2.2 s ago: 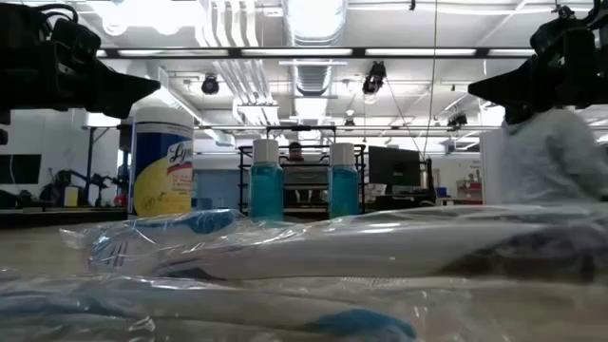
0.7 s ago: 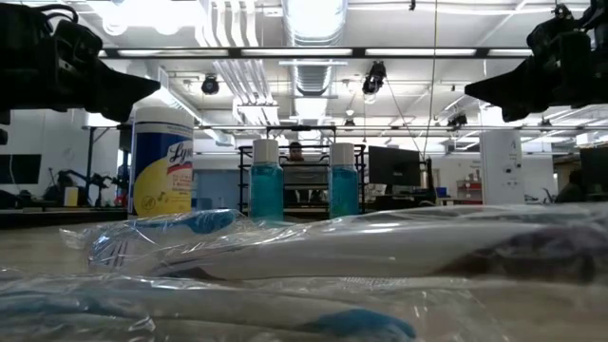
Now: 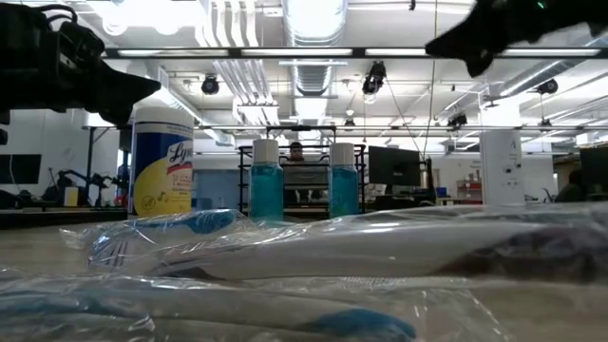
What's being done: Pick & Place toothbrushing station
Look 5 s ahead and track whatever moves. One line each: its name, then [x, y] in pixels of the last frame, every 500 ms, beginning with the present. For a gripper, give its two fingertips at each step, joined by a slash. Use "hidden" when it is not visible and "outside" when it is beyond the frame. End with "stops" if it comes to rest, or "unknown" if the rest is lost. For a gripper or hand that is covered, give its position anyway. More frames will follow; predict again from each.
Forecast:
small blue mouthwash bottle: [343, 182] [343, 182] [343, 182] [343, 182] [343, 182] [343, 182] [343, 182] [343, 182] [330, 127] [317, 71] [309, 40]
robot's right gripper: [420, 49]/[420, 50] [367, 52]/[366, 60] [346, 64]/[348, 78] [338, 64]/[332, 81] [338, 94]/[323, 106] [346, 138]/[331, 144] [344, 151]/[331, 156] [340, 152]/[331, 156] [337, 147]/[331, 149] [315, 38]/[310, 44] [326, 1]/[320, 6]

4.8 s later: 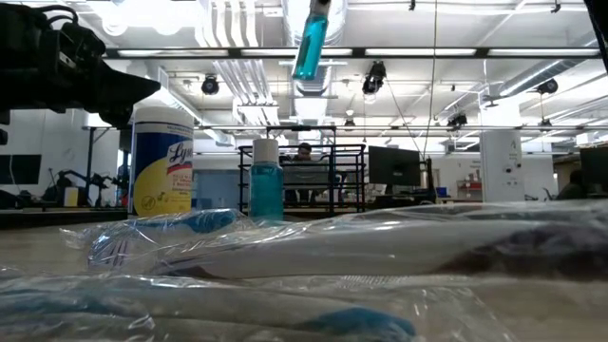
small blue mouthwash bottle: [312, 38] [306, 43] [294, 94] [296, 105] [298, 119] [301, 142] [296, 159] [294, 173] [291, 178] [287, 181] [283, 184]
robot's right gripper: [321, 2]/[315, 7] [315, 17]/[309, 19] [299, 66]/[291, 67] [295, 84]/[287, 85] [300, 83]/[292, 84] [304, 111]/[294, 112] [301, 133]/[292, 134] [295, 143]/[286, 143] [289, 143]/[277, 142] [289, 142]/[274, 142] [281, 132]/[268, 133]

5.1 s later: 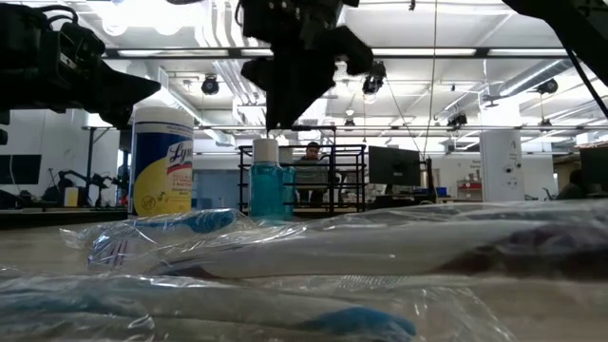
robot's left gripper: [154, 92]/[153, 91] [154, 92]/[153, 91] [154, 92]/[153, 91] [154, 92]/[153, 91] [155, 67]/[155, 67] outside [215, 15]/[208, 10] [262, 69]/[226, 59] [273, 121]/[233, 119] [284, 130]/[244, 129] [289, 143]/[250, 143]
robot's right gripper: [281, 121]/[269, 123] outside outside outside outside outside [472, 10]/[472, 10] [468, 28]/[468, 28] [463, 40]/[463, 40] [459, 48]/[459, 48] [459, 48]/[459, 48]

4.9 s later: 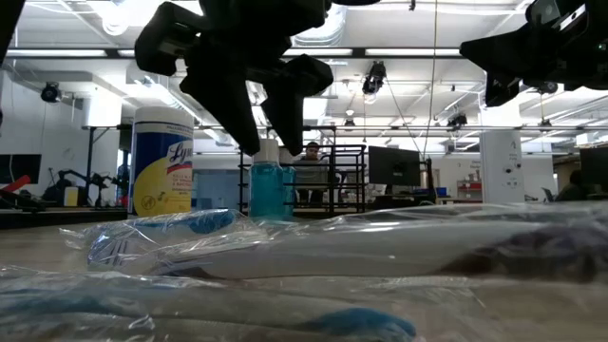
small blue mouthwash bottle: [266, 182] [266, 182] [261, 181] [237, 46] [187, 20] [189, 33] [266, 51] [290, 75] [298, 100] [305, 125] [303, 142]
robot's left gripper: [290, 141]/[251, 142] [280, 147]/[252, 147] [271, 151]/[253, 151] [243, 1]/outside outside [174, 27]/[165, 17] [260, 23]/[256, 15] [315, 84]/[312, 79] [308, 74]/[305, 70] [301, 98]/[298, 95] [300, 107]/[296, 104]
robot's right gripper: [459, 48]/[459, 48] [459, 48]/[459, 48] [459, 48]/[459, 48] [459, 48]/[459, 48] [459, 48]/[459, 48] [459, 47]/[459, 47] [458, 50]/[458, 50] [457, 52]/[457, 53] [457, 61]/[457, 61] stops

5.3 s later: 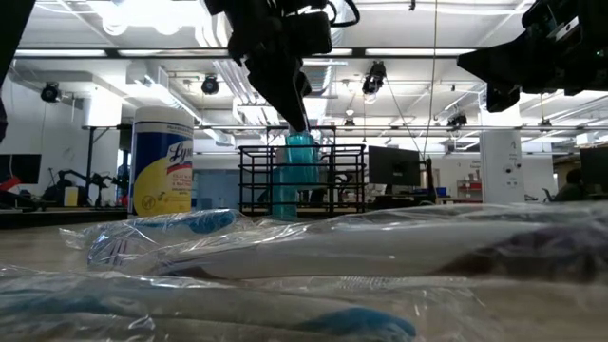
small blue mouthwash bottle: [301, 152] [309, 163] [311, 166] [312, 166] [313, 166] [312, 177] [314, 184] stops
robot's left gripper: [299, 125]/[295, 122] [307, 130]/[303, 128] [311, 141]/[307, 139] [309, 144]/[305, 143] [310, 139]/[304, 138] [313, 147]/[307, 146] [318, 147]/[308, 145] [309, 70]/[299, 62] outside [165, 51]/[165, 51] [160, 88]/[160, 88]

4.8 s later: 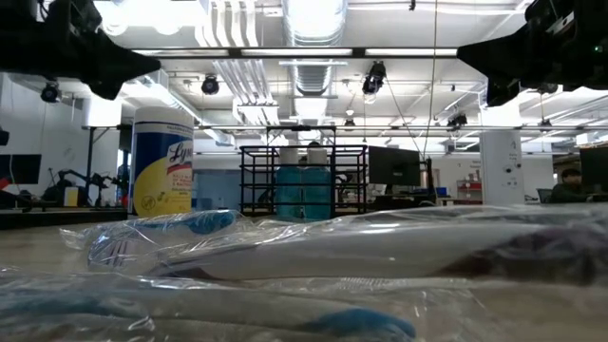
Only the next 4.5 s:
robot's left gripper: [158, 70]/[158, 70] [163, 109]/[163, 109] [163, 84]/[163, 84] [163, 88]/[163, 88] [162, 92]/[162, 92] [162, 87]/[162, 87] stops
robot's right gripper: [456, 52]/[456, 52] [451, 71]/[451, 71] [425, 81]/[425, 81] [420, 90]/[419, 91] [398, 173]/[389, 179] [401, 212]/[394, 214] [414, 260]/[403, 253] [407, 254]/[407, 253] [378, 106]/[378, 107] outside

